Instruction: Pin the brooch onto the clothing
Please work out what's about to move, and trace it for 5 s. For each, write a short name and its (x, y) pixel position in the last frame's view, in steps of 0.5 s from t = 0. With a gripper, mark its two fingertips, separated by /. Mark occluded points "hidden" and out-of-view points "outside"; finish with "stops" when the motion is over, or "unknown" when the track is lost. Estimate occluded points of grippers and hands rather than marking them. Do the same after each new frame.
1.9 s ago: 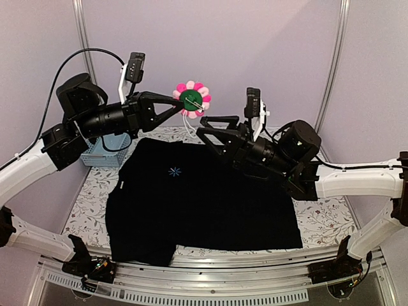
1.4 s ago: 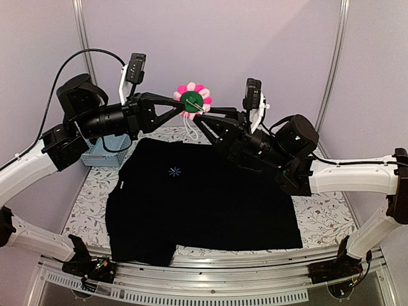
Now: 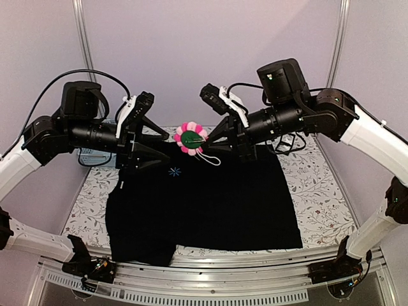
pink flower brooch: (191, 138) (185, 164) (182, 159) (171, 141) (157, 129) (155, 129) (155, 136) (163, 154) (167, 165) (168, 167) (177, 160)
robot's left gripper: (169, 137)/(169, 159) (178, 144)/(179, 157) (180, 155)/(180, 156) (160, 125)/(160, 126) (144, 123)/(144, 123) (144, 122)/(144, 123) (144, 126)/(144, 134) (151, 141)/(152, 154) (159, 151)/(158, 165) (159, 149)/(158, 171) (159, 138)/(161, 153)
robot's right gripper: (202, 148)/(202, 147) (197, 171)/(196, 170) (194, 170)/(194, 169) (195, 169)/(202, 134) (168, 134)/(172, 120) (161, 131)/(163, 123) (158, 135)/(158, 134) (167, 154)/(167, 153) (169, 161)/(169, 160) (169, 165)/(169, 163) (176, 150)/(176, 150)

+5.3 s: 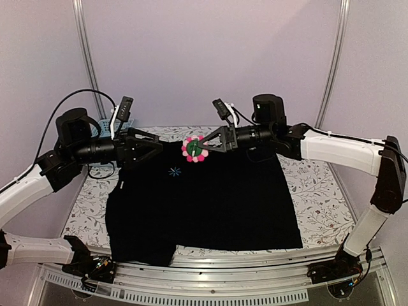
pink flower brooch: (194, 149) (193, 153) (186, 156) (185, 155) (184, 154) (183, 155) (183, 161) (183, 162) (182, 160) (176, 162) (151, 170)
robot's left gripper: (158, 138)/(162, 147) (170, 163)/(179, 169) (181, 162)/(184, 165) (184, 163)/(187, 166) (185, 163)/(187, 166) (185, 161)/(186, 164) (179, 155)/(182, 159) (176, 160)/(179, 162) (179, 162)/(180, 163) (174, 163)/(175, 163) (145, 173)/(146, 172)
robot's right gripper: (199, 145)/(199, 145) (197, 150)/(197, 150) (190, 152)/(190, 153) (189, 153)/(189, 153) (187, 153)/(187, 153) (187, 152)/(187, 153) (187, 159)/(187, 159) (187, 159)/(187, 160) (186, 157)/(186, 157) (192, 151)/(194, 155) (250, 155)/(273, 160)

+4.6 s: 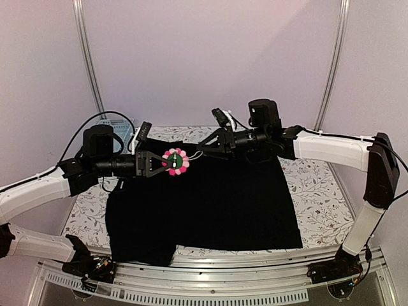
pink flower brooch: (175, 162) (147, 171) (141, 170) (140, 170) (140, 171) (137, 166) (133, 165) (134, 165) (137, 164) (149, 164) (146, 171)
black T-shirt: (200, 198) (200, 198) (200, 198) (206, 198) (217, 198) stops
robot's left gripper: (171, 164)/(171, 163) (144, 173)/(144, 173) (137, 173)/(138, 172) (137, 173)/(137, 172) (137, 175)/(138, 174) (133, 166)/(133, 166) (129, 166)/(129, 166) (127, 174)/(128, 174) (132, 163)/(133, 163) (146, 168)/(146, 168) (143, 175)/(144, 175)
robot's right gripper: (199, 147)/(203, 152) (256, 164)/(279, 166) (275, 179)/(288, 180) (284, 177)/(285, 177) (297, 175)/(298, 175) (295, 168)/(307, 169) (281, 144)/(297, 149) (268, 142)/(285, 150) (238, 134)/(249, 134) (190, 151)/(197, 144) (154, 175)/(157, 161)

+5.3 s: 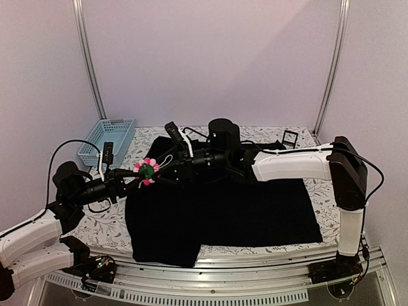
robot's right gripper: (153, 177)/(155, 164) (146, 178)/(149, 169) (145, 177)/(147, 170) (144, 174)/(146, 168) (144, 172)/(145, 169) (144, 171)/(144, 170) (143, 172)/(144, 170) (143, 181)/(146, 175) (153, 174)/(157, 165) (149, 172)/(152, 166) (147, 173)/(149, 169)

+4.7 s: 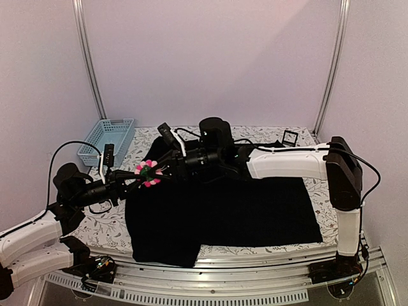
pink flower brooch: (149, 173) (149, 173) (149, 173) (175, 158) (187, 163) (190, 176) (187, 174) (181, 179) (180, 184) (178, 189) (181, 188)
robot's left gripper: (145, 176)/(145, 177) (145, 176)/(145, 177) (144, 173)/(146, 179) (141, 145)/(146, 167) (146, 203)/(142, 217) (142, 218)/(136, 231) (152, 206)/(148, 221) (159, 206)/(156, 219) (159, 214)/(159, 214) (165, 202)/(163, 212) (162, 212)/(161, 224)
robot's right gripper: (149, 174)/(151, 169) (147, 172)/(147, 171) (148, 171)/(148, 170) (178, 154)/(179, 154) (187, 165)/(188, 166) (190, 174)/(191, 174) (185, 167)/(186, 168) (181, 178)/(182, 179) (179, 183)/(180, 183) (177, 187)/(178, 187) (181, 186)/(182, 187)

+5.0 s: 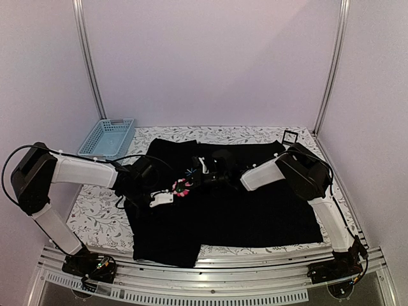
pink flower brooch: (181, 187) (181, 189) (178, 192) (180, 191) (180, 192) (175, 195) (173, 197) (174, 199) (175, 201) (177, 204) (178, 207)
robot's left gripper: (162, 212)/(161, 223) (163, 216)/(163, 218) (169, 204)/(169, 211) (164, 212)/(165, 219) (166, 214)/(166, 214) (167, 213)/(167, 213) (168, 211)/(168, 211) (169, 210)/(169, 211) (169, 209)/(169, 210) (170, 210)/(170, 210) (167, 207)/(168, 214)
robot's right gripper: (181, 186)/(182, 187) (180, 187)/(181, 188) (177, 190)/(178, 191) (180, 189)/(181, 190) (176, 189)/(177, 190) (172, 191)/(173, 192) (171, 195)/(172, 196) (172, 200)/(173, 201) (172, 203)/(173, 204) (173, 207)/(174, 208) (173, 210)/(174, 211)

